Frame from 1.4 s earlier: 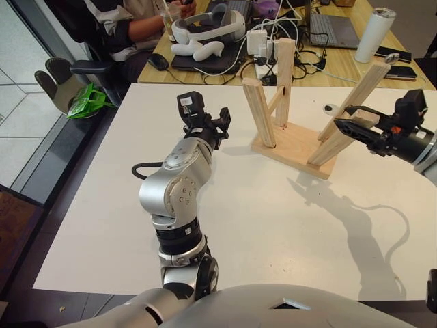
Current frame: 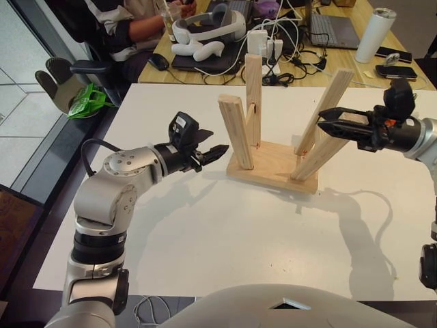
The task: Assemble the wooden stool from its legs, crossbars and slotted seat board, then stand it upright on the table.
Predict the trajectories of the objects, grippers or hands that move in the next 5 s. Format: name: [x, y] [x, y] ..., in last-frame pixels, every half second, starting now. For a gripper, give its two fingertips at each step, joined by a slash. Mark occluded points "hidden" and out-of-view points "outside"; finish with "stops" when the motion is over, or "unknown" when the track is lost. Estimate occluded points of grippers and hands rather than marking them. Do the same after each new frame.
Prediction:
wooden stool: [284, 130] [285, 131] [285, 132] [285, 133] [285, 133] [285, 127] [285, 117] [296, 120] [302, 123] [302, 124] [300, 119]
left gripper: [213, 133]/[229, 146] [209, 137]/[225, 150] [206, 141]/[222, 154] [212, 145]/[228, 158] [222, 147]/[235, 162] [224, 147]/[237, 162] [224, 147]/[236, 163] [219, 150]/[232, 166] [223, 147]/[237, 160] [234, 134]/[251, 137] [239, 130]/[257, 129]
right gripper: [317, 123]/[319, 113] [343, 108]/[347, 95] [369, 94]/[375, 76] [369, 149]/[372, 138] [322, 171]/[329, 158] [310, 153]/[317, 145] [305, 128]/[311, 129] [309, 127]/[314, 132] [337, 109]/[360, 94] [330, 130]/[349, 128] [309, 141]/[316, 154]

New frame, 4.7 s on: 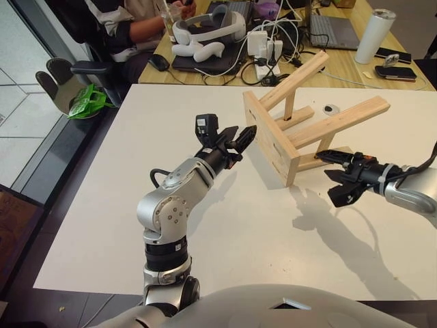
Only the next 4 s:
wooden stool: [302, 124] [298, 116] [292, 103] [281, 90] [272, 98] stops
left gripper: [238, 126]/[256, 126] [240, 132]/[258, 131] [241, 135]/[258, 135] [231, 134]/[248, 134] [205, 137]/[225, 138] [188, 141]/[213, 143] [195, 141]/[220, 146] [196, 139]/[219, 141] [194, 136]/[217, 138]
right gripper: [315, 154]/[324, 171] [305, 131]/[310, 143] [300, 108]/[303, 113] [306, 100]/[320, 95] [313, 131]/[337, 128] [330, 164]/[360, 167] [332, 169]/[360, 174] [339, 166]/[368, 174] [329, 155]/[363, 156]

